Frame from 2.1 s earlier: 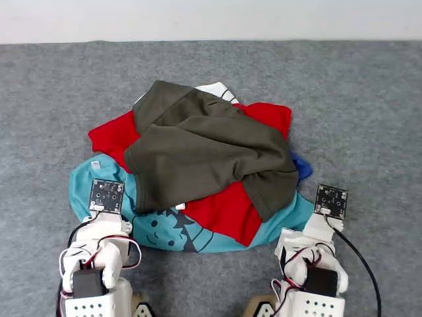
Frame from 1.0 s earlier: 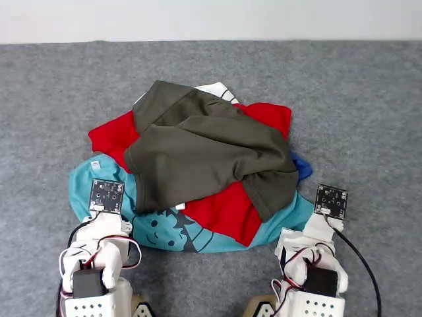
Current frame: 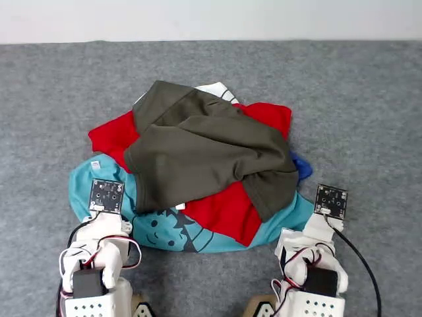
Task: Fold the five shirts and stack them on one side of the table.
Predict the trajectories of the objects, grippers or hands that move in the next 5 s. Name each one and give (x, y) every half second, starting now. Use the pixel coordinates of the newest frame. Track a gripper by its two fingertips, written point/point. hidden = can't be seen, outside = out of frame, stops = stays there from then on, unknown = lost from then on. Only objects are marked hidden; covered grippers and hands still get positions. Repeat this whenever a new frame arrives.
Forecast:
olive green shirt: (210, 151) (210, 151) (210, 151) (210, 151) (210, 151) (210, 151) (211, 151) (211, 151) (201, 141) (134, 108) (31, 124)
red shirt: (201, 160) (201, 160) (201, 160) (201, 160) (201, 160) (201, 160) (202, 160) (201, 160) (195, 147) (154, 119) (38, 148)
teal printed shirt: (185, 205) (185, 205) (185, 205) (185, 205) (185, 205) (185, 205) (185, 205) (185, 204) (175, 196) (125, 176) (66, 190)
left gripper: (115, 219)/(111, 219) (115, 219)/(111, 219) (112, 216)/(107, 216) (106, 207)/(97, 206) (97, 195)/(82, 191) (115, 186)/(97, 177) (172, 183)/(154, 165) (216, 176)/(200, 155) (194, 148)/(189, 143) (131, 108)/(125, 103) outside

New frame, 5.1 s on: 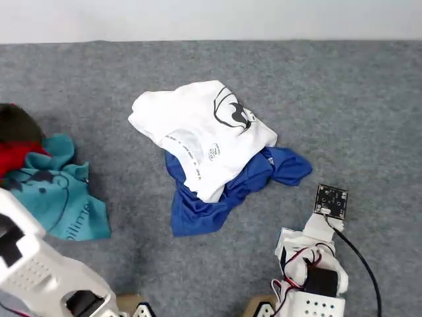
olive green shirt: (11, 127) (11, 159) (12, 162) (12, 162) (12, 162) (12, 162) hidden (12, 162) stops
red shirt: (15, 153) (15, 177) stops
white printed shirt: (204, 133) (204, 133) (204, 133) (203, 130) (189, 122) (122, 114) (53, 166) (51, 189) (46, 201) stops
left gripper: outside outside (191, 151)/(162, 129) (197, 150)/(181, 137) (178, 139)/(173, 134) (84, 99)/(78, 96) outside outside outside (26, 201)/(19, 202) (44, 205)/(38, 206)
right gripper: (303, 235)/(308, 236) (303, 235)/(308, 236) (303, 235)/(308, 236) (303, 235)/(308, 236) (303, 235)/(308, 236) (303, 235)/(308, 236) (303, 235)/(308, 236) (303, 235)/(308, 236) (303, 235)/(308, 236) (303, 235)/(307, 236) (295, 225)/(300, 226)

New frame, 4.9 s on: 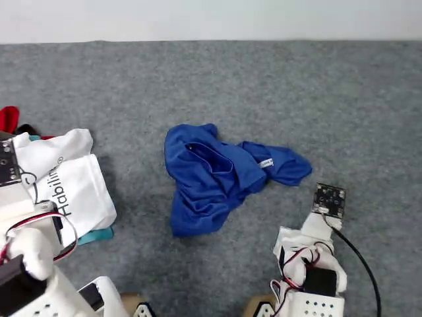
right gripper: (301, 233)/(305, 234) (272, 191)/(278, 190) (250, 177)/(257, 174) (229, 164)/(238, 160) (214, 159)/(226, 153) (210, 154)/(224, 148) (211, 156)/(225, 150) (213, 160)/(227, 153) stops

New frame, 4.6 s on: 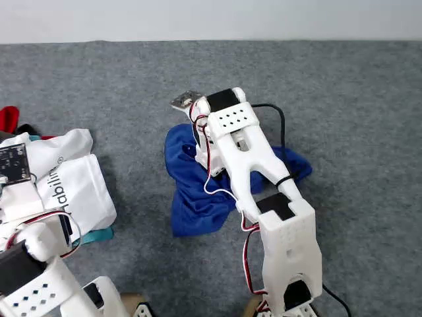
royal blue printed shirt: (223, 176) (223, 176) (223, 176) (222, 175) (228, 171) (245, 172) (257, 181) (255, 188) (254, 190) stops
left gripper: (49, 209)/(44, 209) (49, 209)/(44, 209) (49, 209)/(44, 209) (49, 209)/(44, 209) (56, 208)/(50, 208) (86, 193)/(78, 192) (141, 160)/(126, 156) (205, 136)/(182, 124) (243, 135)/(223, 122) (247, 145)/(233, 136) (249, 153)/(245, 148)
right gripper: (214, 158)/(227, 152) (211, 160)/(223, 154) (210, 160)/(219, 156) (220, 150)/(225, 147) (273, 131)/(278, 128) (357, 137)/(362, 135) (383, 176)/(388, 174) (363, 217)/(368, 215) (351, 233)/(356, 230) stops

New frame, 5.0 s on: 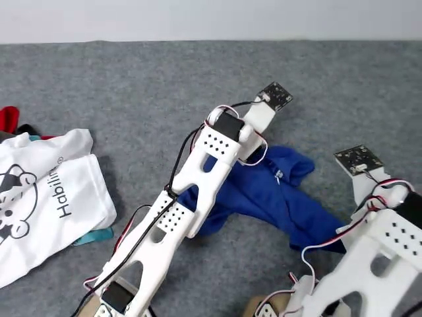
royal blue printed shirt: (254, 192) (249, 160) (244, 128) (238, 112) (230, 118) (222, 124) (221, 145) (228, 173) (228, 168) (231, 158) (235, 145)
left gripper: (249, 153)/(245, 148) (204, 98)/(199, 96) (159, 44)/(153, 43) (121, 20)/(114, 20) (92, 40)/(85, 39) (64, 59)/(56, 58) (28, 79)/(18, 79) (57, 100)/(47, 98) (119, 102)/(113, 100) (137, 81)/(132, 79) (145, 75)/(140, 73)
right gripper: (349, 235)/(354, 232) (372, 186)/(378, 184) (395, 137)/(402, 136) (409, 108)/(417, 108) outside outside outside outside (394, 65)/(402, 63) (357, 38)/(365, 36) (344, 29)/(351, 28)

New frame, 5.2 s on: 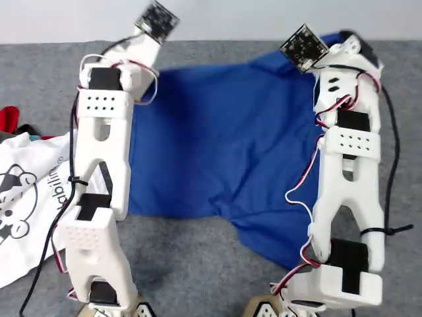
royal blue printed shirt: (237, 145) (237, 180) (235, 186) (234, 190) stops
left gripper: (146, 81)/(141, 78) (146, 137)/(141, 134) (144, 177)/(138, 174) (141, 186)/(136, 183) (140, 186)/(130, 179) (143, 179)/(130, 170) (147, 169)/(131, 160) (162, 172)/(148, 160) (225, 214)/(223, 195) (265, 247)/(271, 224) (267, 260)/(275, 239)
right gripper: (342, 34)/(348, 32) (318, 109)/(323, 106) (313, 171)/(319, 169) (307, 218)/(313, 216) (306, 228)/(315, 223) (305, 208)/(318, 202) (304, 183)/(321, 176) (312, 172)/(330, 165) (353, 185)/(370, 182) (378, 194)/(394, 193) (378, 195)/(394, 194)

